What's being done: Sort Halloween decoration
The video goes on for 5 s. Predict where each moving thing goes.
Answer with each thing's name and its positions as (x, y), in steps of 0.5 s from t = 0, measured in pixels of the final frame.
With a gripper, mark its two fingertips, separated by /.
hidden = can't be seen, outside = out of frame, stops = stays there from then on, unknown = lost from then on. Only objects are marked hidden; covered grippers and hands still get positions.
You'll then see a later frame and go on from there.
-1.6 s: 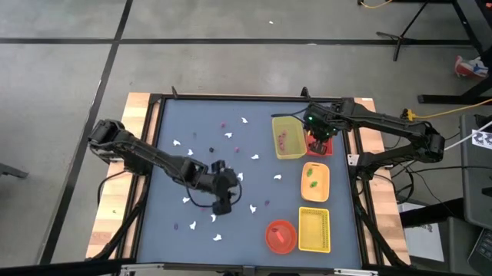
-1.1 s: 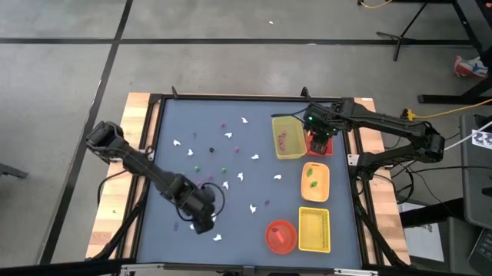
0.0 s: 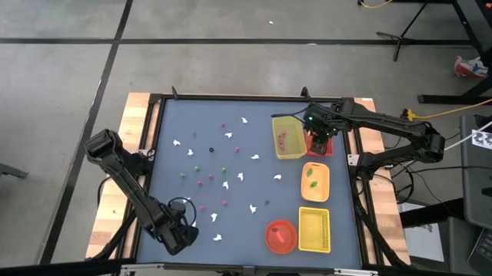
robot's left gripper: (172, 233)/(179, 236) (172, 228)/(179, 231) (172, 226)/(179, 228) (173, 226)/(178, 228) (175, 227)/(176, 228) (176, 227)/(176, 227) (176, 227)/(176, 227) (192, 227)/(192, 227) (227, 219)/(227, 219) (247, 204)/(247, 204) (267, 211)/(267, 211)

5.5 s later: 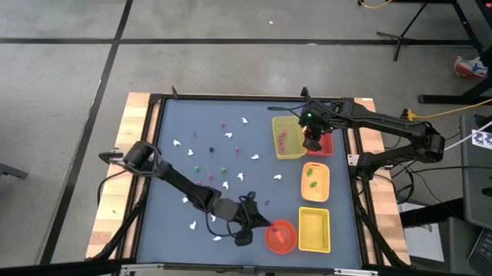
small purple decoration: (271, 225) (273, 230) (276, 236) (275, 236) (274, 235) stops
robot's left gripper: (271, 225)/(271, 225) (269, 237)/(269, 237) (276, 238)/(276, 238) (274, 237)/(274, 237) (275, 235)/(275, 237) (276, 232)/(274, 239) (277, 228)/(276, 235) (271, 213)/(271, 220) (259, 200)/(259, 208) (246, 191)/(246, 198) (245, 191)/(246, 198)
robot's right gripper: (305, 134)/(308, 127) (304, 134)/(307, 127) (304, 134)/(307, 127) (304, 133)/(307, 127) (304, 133)/(307, 127) (304, 133)/(307, 127) (304, 133)/(307, 127) (304, 134)/(307, 127) (297, 147)/(298, 141) (289, 168)/(288, 161) (284, 181)/(282, 174)

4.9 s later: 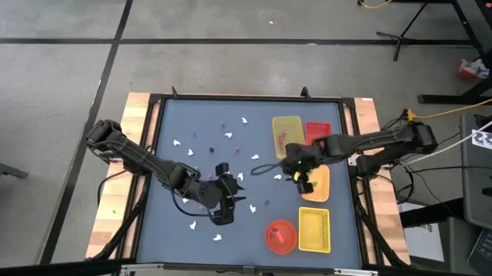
robot's left gripper: (245, 191)/(246, 198) (245, 191)/(246, 198) (245, 191)/(246, 198) (245, 191)/(246, 198) (245, 191)/(246, 198) (245, 191)/(246, 198) (245, 191)/(246, 198) (245, 191)/(246, 198) (245, 193)/(245, 200) (241, 202)/(241, 210) (237, 211)/(237, 219)
robot's right gripper: (286, 180)/(284, 173) (282, 181)/(280, 174) (279, 180)/(278, 173) (279, 181)/(278, 174) (278, 182)/(277, 175) (279, 182)/(277, 175) (278, 180)/(278, 178) (280, 181)/(279, 178) (285, 190)/(284, 188) (297, 211)/(296, 209) (312, 224)/(310, 222)

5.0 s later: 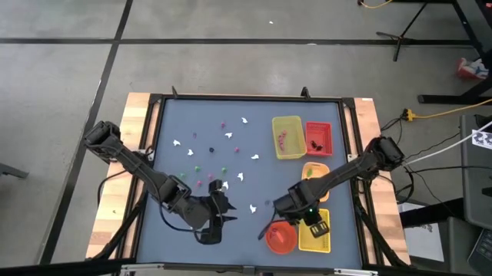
robot's left gripper: (237, 211)/(237, 219) (228, 222)/(228, 230) (220, 223)/(221, 230) (205, 208)/(208, 214) (200, 204)/(203, 209) (201, 204)/(204, 209) (202, 205)/(204, 210) (202, 205)/(205, 210) (203, 206)/(204, 209) stops

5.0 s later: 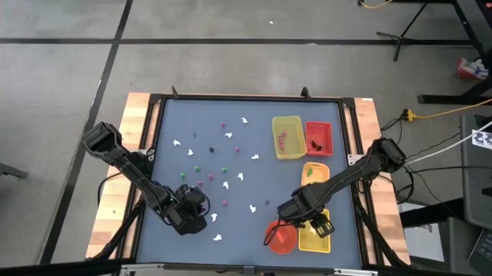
small pink decoration: hidden hidden (229, 206) (240, 202) (243, 201) (244, 201) (244, 201) (248, 196) hidden hidden hidden
robot's left gripper: (204, 209)/(205, 210) (213, 212)/(214, 213) (233, 206)/(233, 207) (244, 201)/(244, 202) (246, 200)/(246, 202) (246, 200)/(246, 202) (246, 200)/(246, 202) (247, 195)/(247, 202) stops
robot's right gripper: (316, 222)/(311, 214) (292, 210)/(287, 201) (268, 212)/(264, 202) (248, 211)/(245, 200) (245, 207)/(243, 196) (245, 206)/(243, 197) (244, 202)/(244, 201) (246, 199)/(245, 196) (266, 164)/(266, 162) (282, 135)/(282, 133) (287, 126)/(287, 124)

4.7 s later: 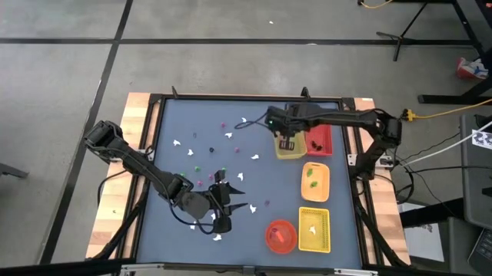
robot's left gripper: (247, 195)/(248, 204) (247, 195)/(248, 204) (247, 195)/(247, 204) (247, 195)/(247, 204) (246, 195)/(247, 204) (246, 195)/(247, 204) (250, 178)/(253, 186) (232, 143)/(237, 149) (204, 127)/(210, 131) (192, 129)/(198, 132) (194, 134)/(200, 136)
robot's right gripper: (284, 129)/(285, 128) (286, 127)/(286, 125) (286, 129)/(287, 121) (285, 129)/(288, 121) (285, 129)/(288, 121) (283, 130)/(285, 122) (281, 131)/(283, 123) (289, 125)/(291, 116) (296, 132)/(298, 123) stops

